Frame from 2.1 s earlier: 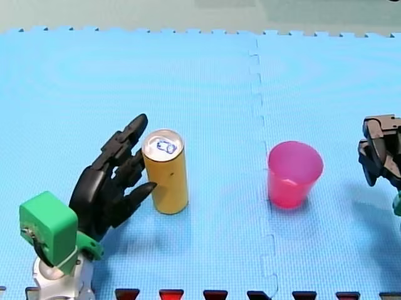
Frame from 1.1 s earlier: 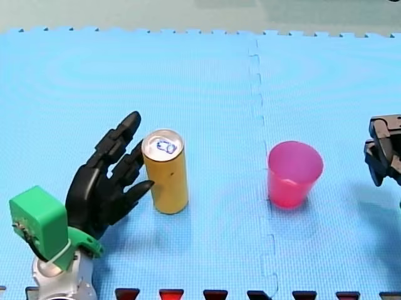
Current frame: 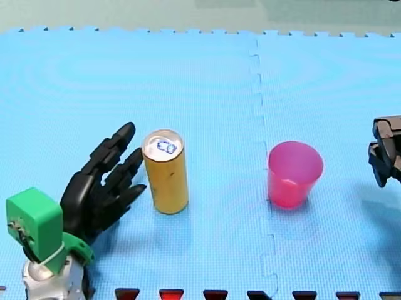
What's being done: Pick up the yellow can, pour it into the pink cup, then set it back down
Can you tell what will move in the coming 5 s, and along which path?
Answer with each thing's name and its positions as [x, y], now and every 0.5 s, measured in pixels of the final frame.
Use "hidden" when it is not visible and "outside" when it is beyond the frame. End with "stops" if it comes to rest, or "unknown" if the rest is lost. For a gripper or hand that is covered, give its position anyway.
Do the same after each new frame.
yellow can: [166, 172] [166, 172] [166, 172] [166, 172] [166, 172] [166, 172] [166, 170] [167, 166] [156, 155] [155, 152] [172, 134]
robot's left hand: [141, 165] [155, 169] [160, 172] [159, 171] [158, 166] [168, 158] [177, 163] [182, 164] [170, 154] [168, 152] [183, 136]

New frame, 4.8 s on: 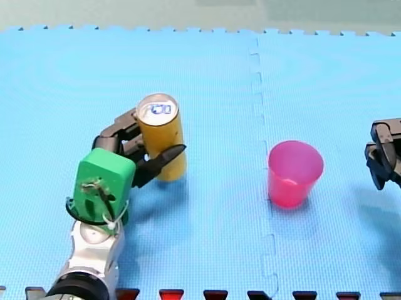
yellow can: [162, 137] [182, 130] [209, 114] [233, 93] [248, 75] [244, 74] [243, 76] [254, 80] [255, 81] [252, 81] [251, 81]
robot's left hand: [176, 137] [192, 134] [215, 113] [240, 81] [246, 74] [236, 76] [236, 78] [246, 78] [249, 78] [244, 79] [242, 80]
robot's right hand: [374, 170] [368, 172] [366, 172] [365, 171] [361, 170] [360, 170] [359, 171] stops

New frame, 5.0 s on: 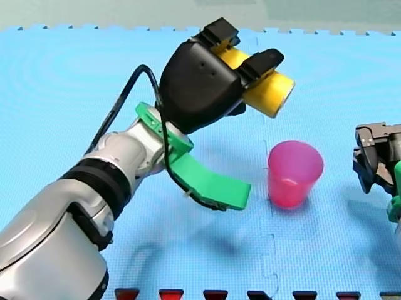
yellow can: [251, 81] [247, 80] [239, 78] [231, 76] [231, 107] [221, 132] [147, 144] [135, 147] [148, 153] [158, 154] [167, 161]
robot's left hand: [242, 80] [242, 81] [242, 79] [231, 76] [249, 111] [236, 132] [165, 139] [145, 138] [160, 149] [172, 148] [174, 148]
robot's right hand: [358, 174] [359, 174] [359, 174] [359, 172] [358, 173] [358, 173] [366, 174] [375, 173] stops

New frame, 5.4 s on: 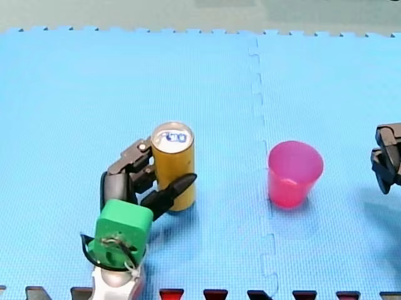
yellow can: [174, 166] [179, 175] [177, 178] [170, 179] [170, 177] stops
robot's left hand: [185, 161] [191, 173] [190, 178] [188, 180] [179, 178] [169, 186] [169, 183] [147, 174] [130, 180] [130, 184] [134, 180]

